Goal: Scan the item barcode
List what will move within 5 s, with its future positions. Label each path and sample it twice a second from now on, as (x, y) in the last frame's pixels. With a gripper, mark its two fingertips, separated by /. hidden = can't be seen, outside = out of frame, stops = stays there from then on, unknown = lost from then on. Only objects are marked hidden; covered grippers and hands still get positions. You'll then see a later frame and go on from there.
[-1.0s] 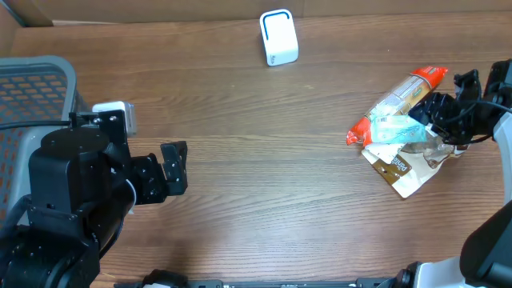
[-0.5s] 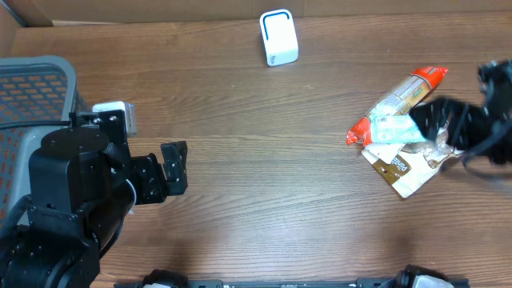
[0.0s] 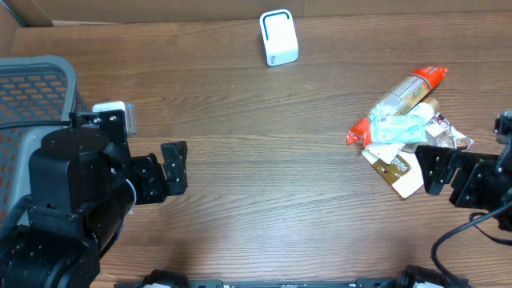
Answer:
robot's left gripper: (128, 154)/(183, 147) (128, 154)/(183, 147) (128, 154)/(183, 147) (128, 154)/(183, 147) (128, 154)/(183, 147) (128, 154)/(183, 147) (126, 153)/(181, 146) (110, 109)/(169, 110) (148, 147)/(196, 155) (156, 163)/(199, 170) (156, 166)/(199, 172)
robot's right gripper: (419, 151)/(469, 156) (393, 131)/(442, 117) (369, 155)/(413, 142) (366, 165)/(407, 157) stops

